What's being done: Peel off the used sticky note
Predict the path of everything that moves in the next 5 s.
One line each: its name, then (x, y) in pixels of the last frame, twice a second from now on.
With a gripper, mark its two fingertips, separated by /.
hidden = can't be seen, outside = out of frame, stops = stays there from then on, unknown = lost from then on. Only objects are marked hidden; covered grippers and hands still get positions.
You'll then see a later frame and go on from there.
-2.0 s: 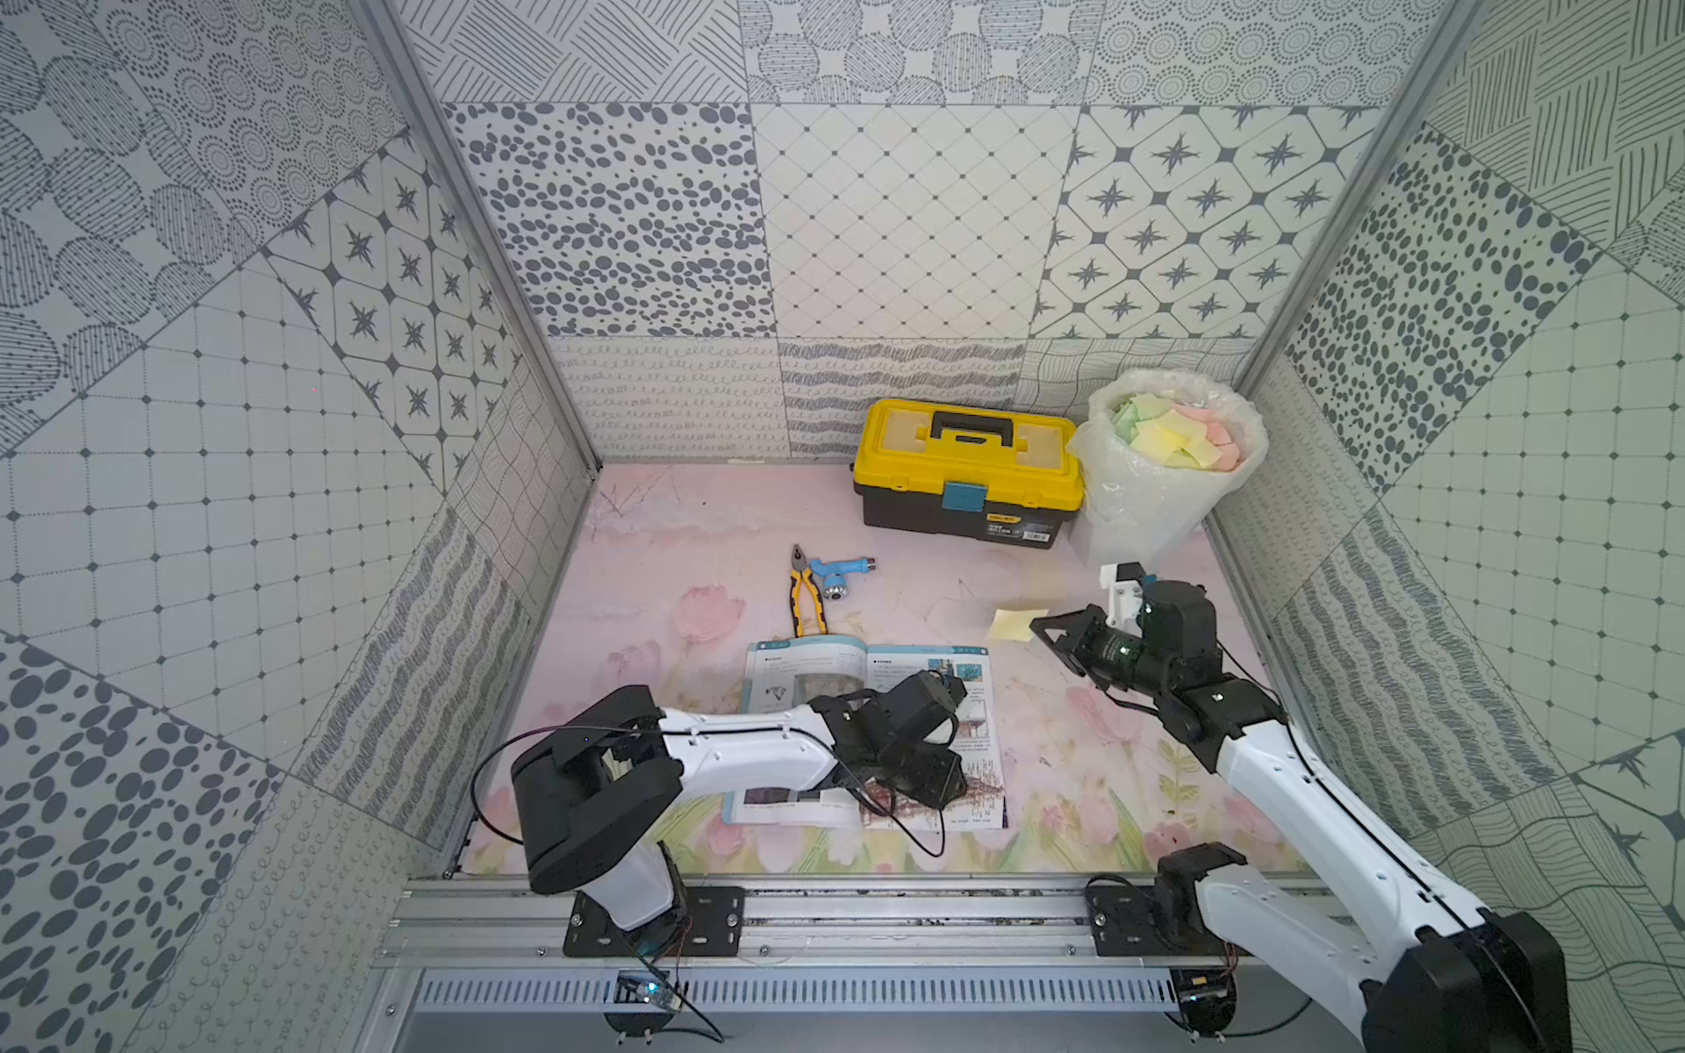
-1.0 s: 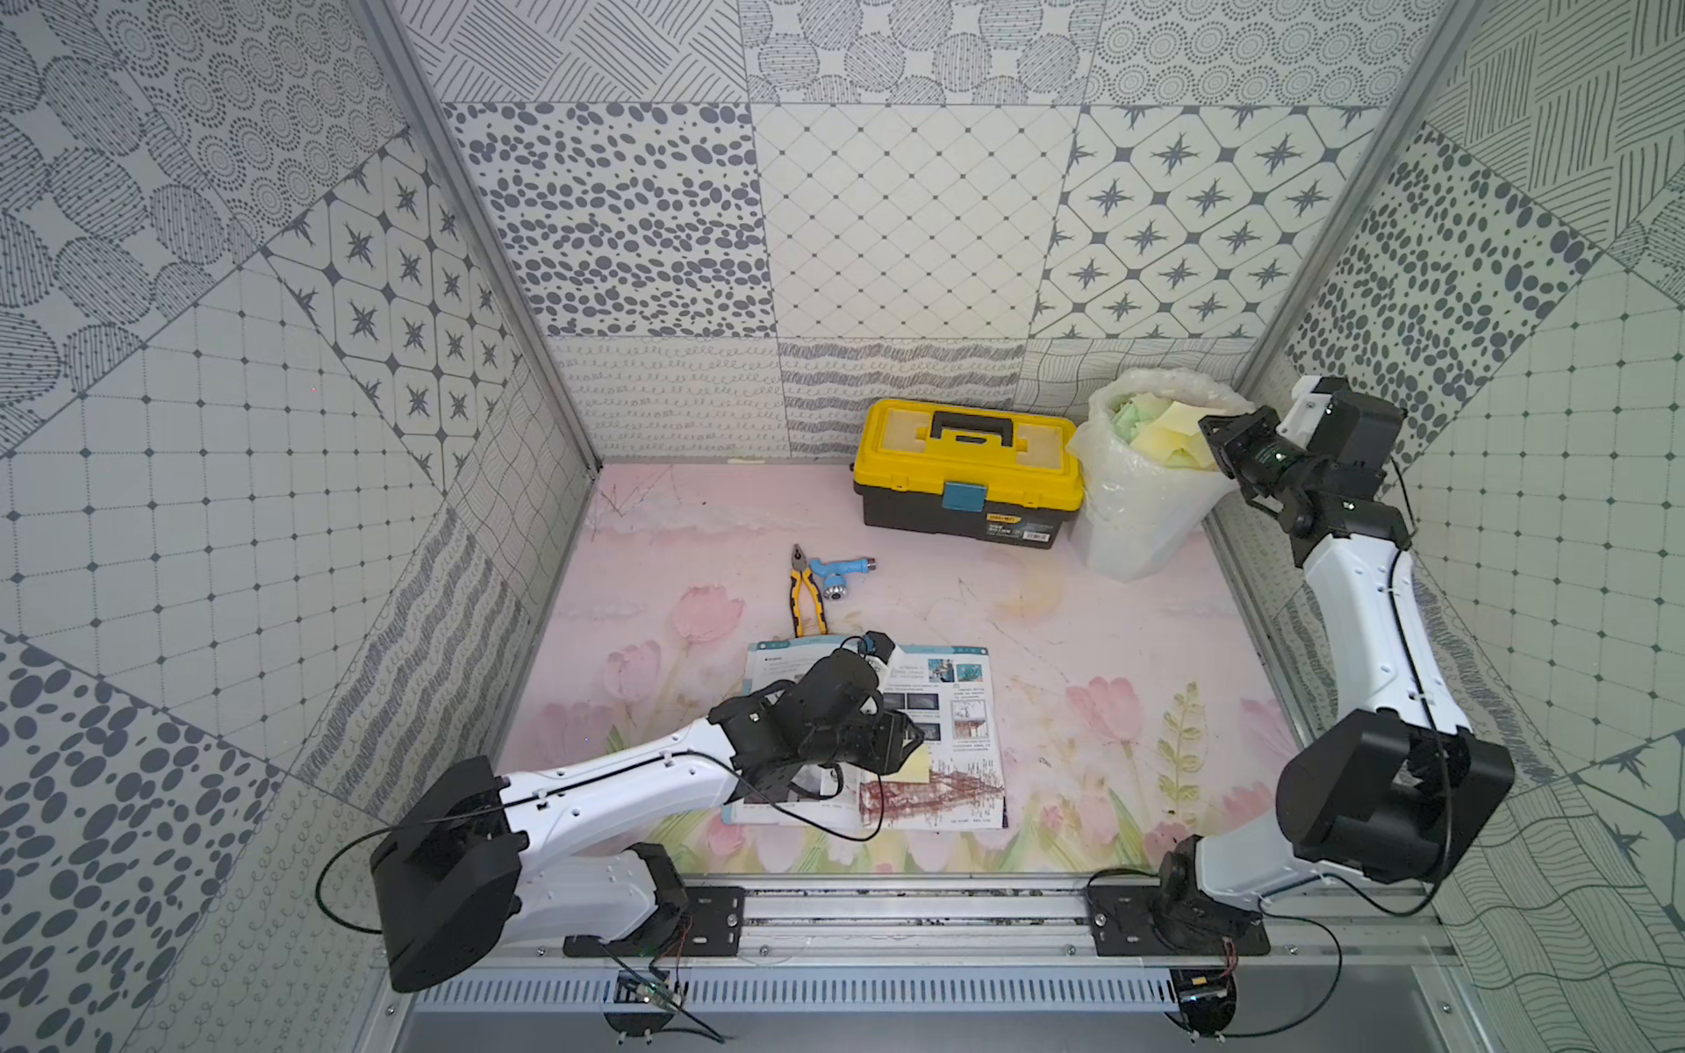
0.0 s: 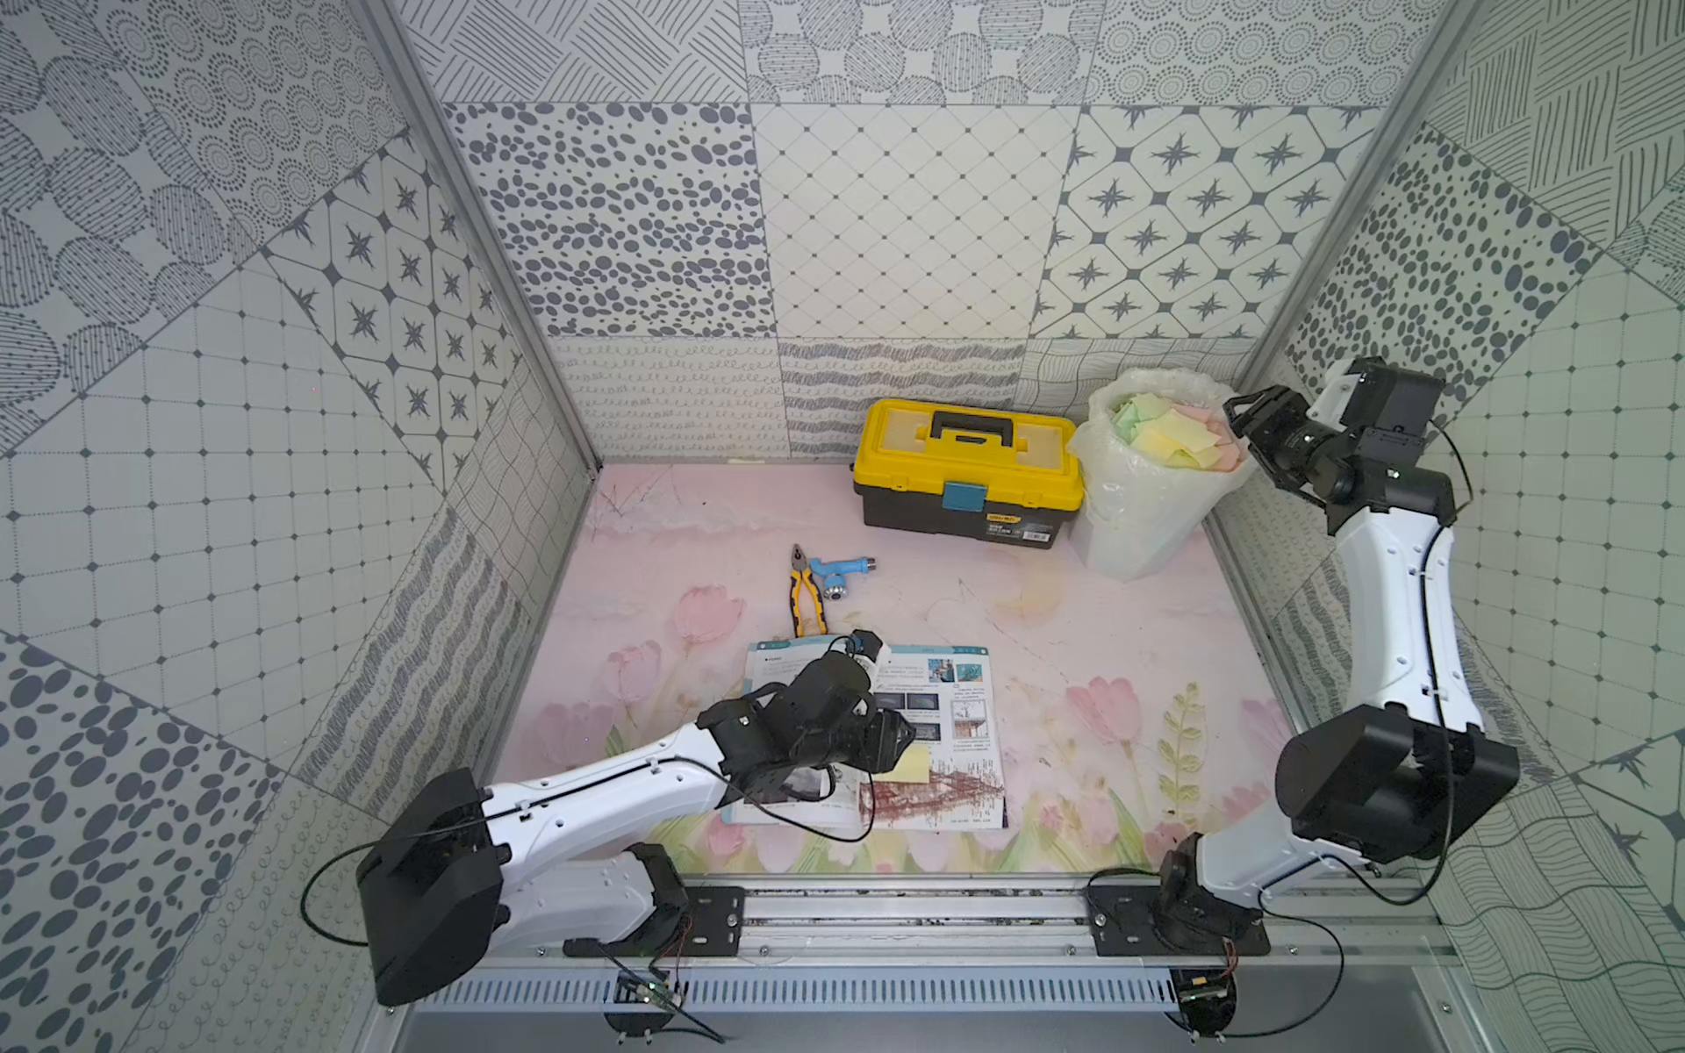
left gripper: (903, 753)/(916, 734) (890, 769)/(900, 750) (877, 784)/(885, 766) (869, 796)/(875, 780) stops
right gripper: (1224, 403)/(1237, 429) (1102, 511)/(1116, 532) (979, 619)/(995, 634) (941, 713)/(963, 727) (919, 754)/(940, 766) (909, 763)/(927, 773) (904, 763)/(920, 771) (897, 760)/(914, 766) (890, 757)/(908, 762) (885, 756)/(901, 761) (879, 751)/(891, 757)

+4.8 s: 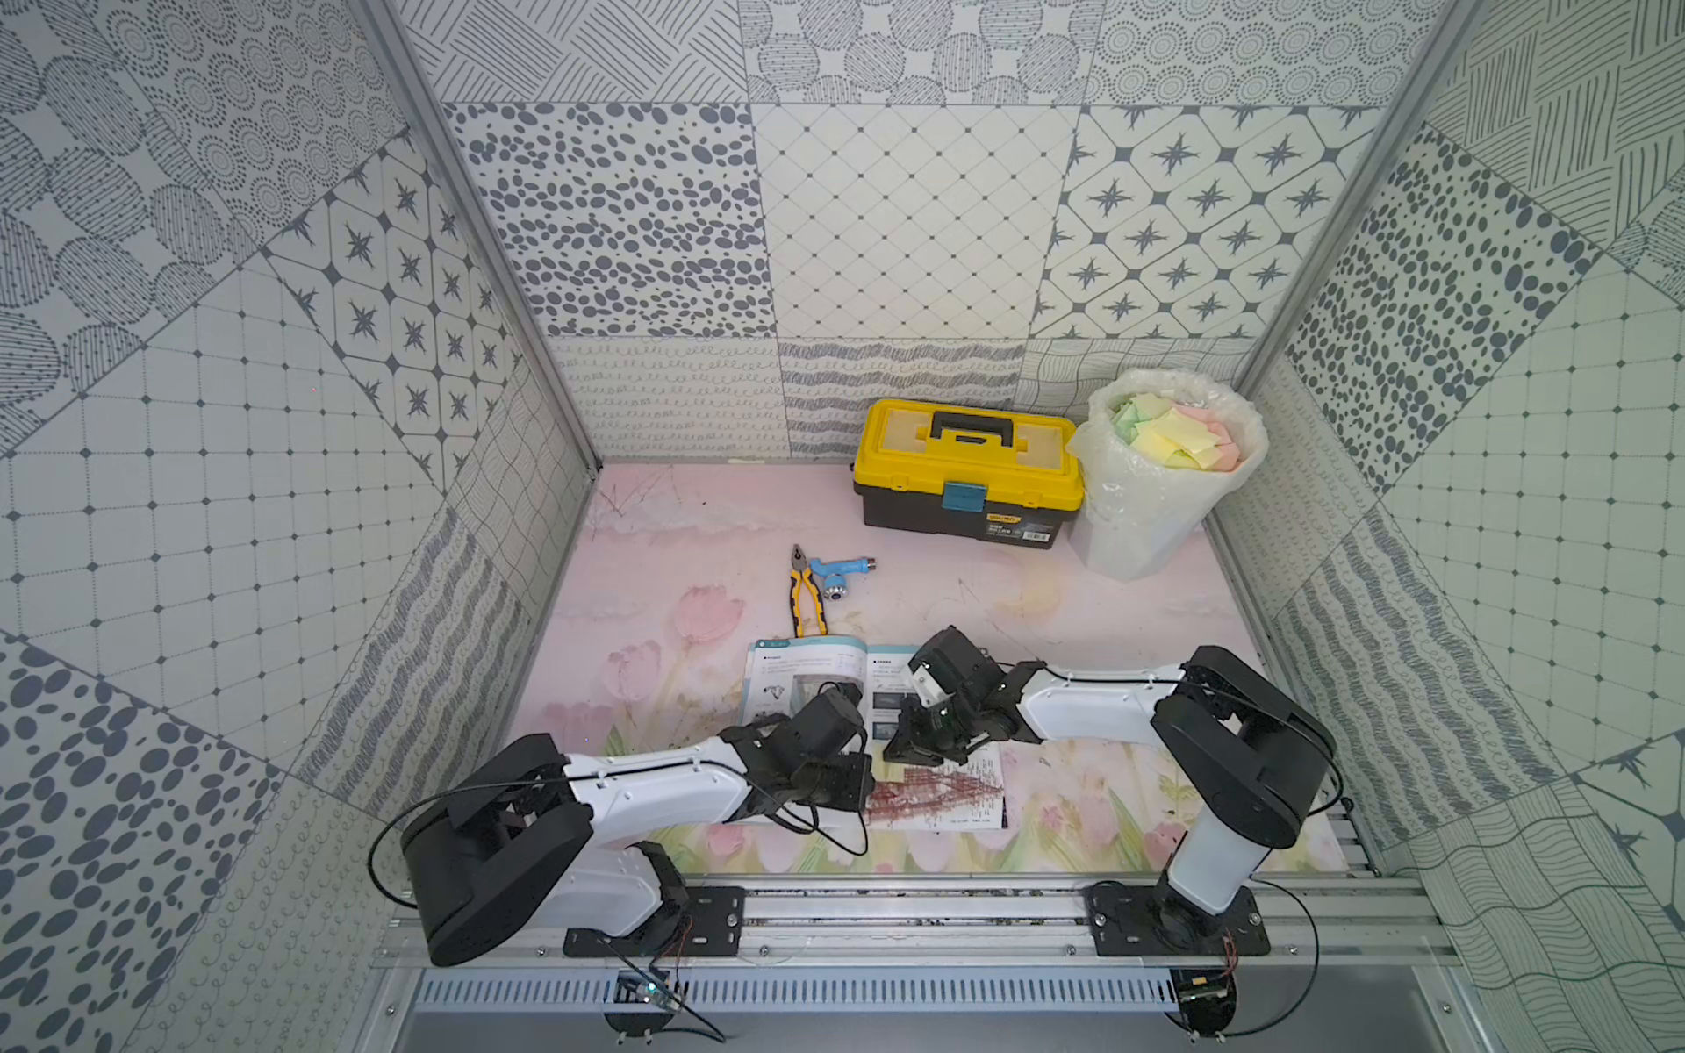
yellow sticky note: (895, 761) (887, 753) (918, 690) (949, 628) (1003, 565) (1072, 502) (1141, 439) (1169, 417) (1172, 425) stops
left gripper: (864, 806)/(869, 790) (861, 808)/(866, 792) (866, 801)/(873, 784) (872, 793)/(879, 775) (876, 783)/(885, 764) (880, 772)/(889, 752) (883, 760)/(893, 739) (884, 750)/(894, 728) (871, 727)/(871, 705) (825, 672)/(777, 668) (765, 660)/(696, 667)
right gripper: (882, 756)/(898, 761) (874, 745)/(882, 750) (911, 682)/(917, 689) (949, 620)/(952, 627) (1006, 558)/(1009, 565) (1076, 495)/(1080, 503) (1146, 433)/(1151, 441) (1188, 406)/(1195, 427) (1188, 431)/(1190, 465) (1123, 533)/(1120, 578) (1102, 580)/(1096, 623)

